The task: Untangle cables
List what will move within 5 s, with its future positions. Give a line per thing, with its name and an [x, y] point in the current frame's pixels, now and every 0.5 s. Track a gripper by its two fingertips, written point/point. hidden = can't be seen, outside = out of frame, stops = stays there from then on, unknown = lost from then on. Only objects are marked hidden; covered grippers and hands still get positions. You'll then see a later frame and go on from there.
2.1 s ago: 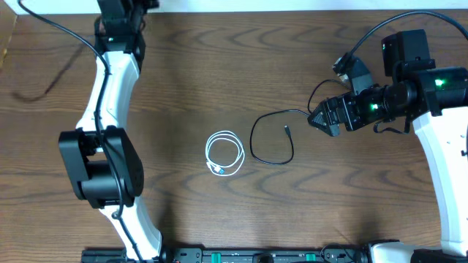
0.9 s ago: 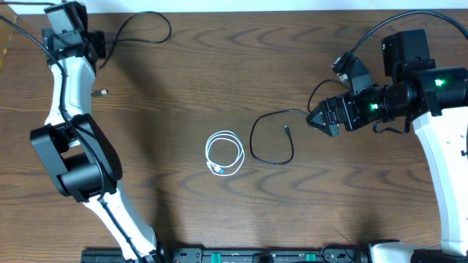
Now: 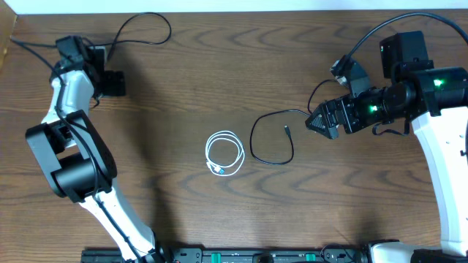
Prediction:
robot's left gripper: [89, 89]/[120, 87] [97, 99]/[100, 97] [99, 96]/[100, 96] [90, 76]/[91, 76] [73, 77]/[80, 73] [65, 71]/[88, 51] [188, 102]/[213, 88] [231, 99]/[261, 102] [273, 95]/[299, 110] [297, 108]/[315, 128] [294, 108]/[308, 124]
robot's right gripper: [307, 124]/[338, 112] [307, 123]/[338, 112] [307, 123]/[337, 112] [306, 122]/[337, 114] [306, 120]/[337, 115] [309, 115]/[342, 109] [334, 104]/[370, 112] [333, 107]/[364, 123] [374, 113]/[400, 139] [372, 115]/[400, 140] [371, 117]/[399, 142]

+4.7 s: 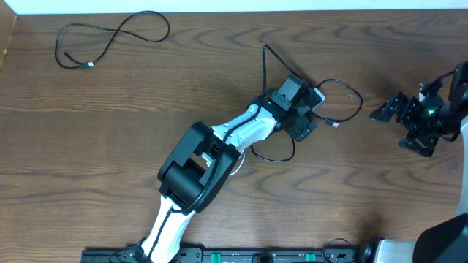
black USB cable: [304, 121] [304, 120] [304, 120] [304, 120] [308, 124] [312, 128] [307, 132] [305, 133] [305, 132] [305, 132] [306, 129]
robot's left gripper: [294, 108]/[312, 128] [294, 108]/[308, 123] [301, 90]/[315, 107] [287, 93]/[301, 109] [290, 106]/[298, 115] [289, 120]/[290, 121] [283, 126]/[285, 127] [282, 132]/[294, 139] [280, 124]/[291, 132] [281, 122]/[289, 128] [288, 124]/[290, 125]

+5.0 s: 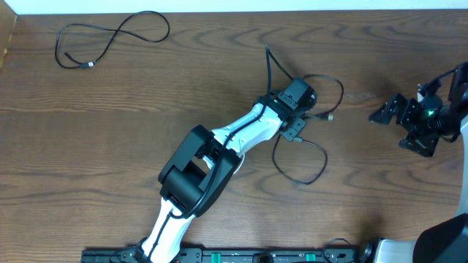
black USB cable: [306, 129] [299, 135] [278, 142] [263, 149] [263, 149] [263, 149] [263, 149] [263, 148] [264, 147] [257, 132] [239, 96]
robot's left gripper: [288, 124]/[290, 125] [279, 137]/[280, 138] [289, 99]/[291, 99] [260, 92]/[276, 101] [244, 125]/[269, 147] [242, 136]/[258, 156] [240, 133]/[252, 145] [244, 134]/[255, 145] [246, 141]/[251, 147] [251, 136]/[252, 137] [269, 87]/[270, 88]

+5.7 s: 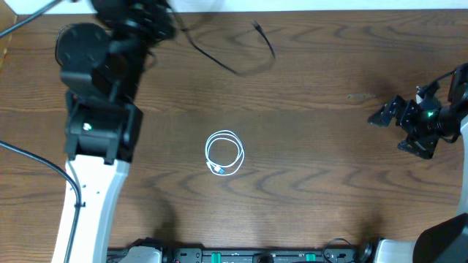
black USB cable: [214, 45] [118, 58] [81, 74] [75, 94] [59, 113] [62, 120] [62, 121] [62, 121] [62, 121] [61, 119] [54, 123]
robot's left gripper: outside outside [38, 33]/[39, 32] [30, 73]/[31, 72] [33, 91]/[34, 89] [36, 126]/[45, 113] [39, 129]/[47, 116] [65, 142]/[74, 126] [62, 158]/[69, 139] [60, 149]/[62, 144] [33, 155]/[34, 154]

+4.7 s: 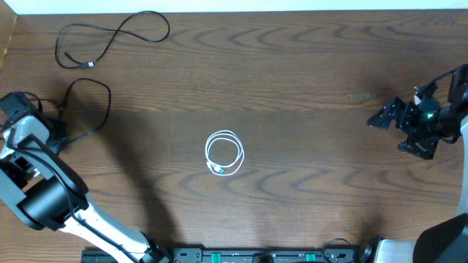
black USB cable: [61, 118] [50, 126] stops
coiled white cable: [224, 153] [224, 153] [224, 153] [224, 153] [224, 153] [224, 153] [224, 153] [209, 131] [188, 110] [160, 95] [132, 80]
robot's left gripper: [55, 143]/[55, 142] [22, 161]/[26, 148] [14, 131]/[21, 106] [142, 97]/[156, 81] [201, 121]/[219, 120] [206, 136]/[223, 139] [208, 141]/[217, 143] [203, 135]/[204, 136] [158, 95]/[159, 95] [114, 72]/[115, 71] [112, 65]/[113, 64]
robot's right gripper: [369, 123]/[398, 145] [369, 120]/[398, 144] [370, 117]/[398, 141] [349, 112]/[379, 130] [335, 113]/[367, 126] stops

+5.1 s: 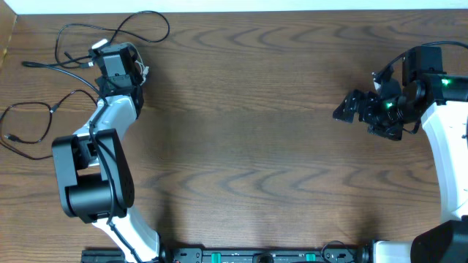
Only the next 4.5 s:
robot's left gripper: [112, 71]/[113, 70] [88, 95]/[108, 83] [94, 71]/[124, 54] [154, 111]/[178, 96] [155, 129]/[183, 120] [158, 168]/[191, 169] [158, 180]/[195, 189] [155, 176]/[194, 188] stops
robot's right gripper: [335, 114]/[367, 128] [335, 115]/[367, 129] [335, 115]/[367, 129] [326, 112]/[357, 126] [309, 121]/[335, 131] [336, 132]/[368, 140] [363, 154]/[407, 159] [362, 139]/[405, 145] [362, 143]/[405, 150] [358, 171]/[401, 180]

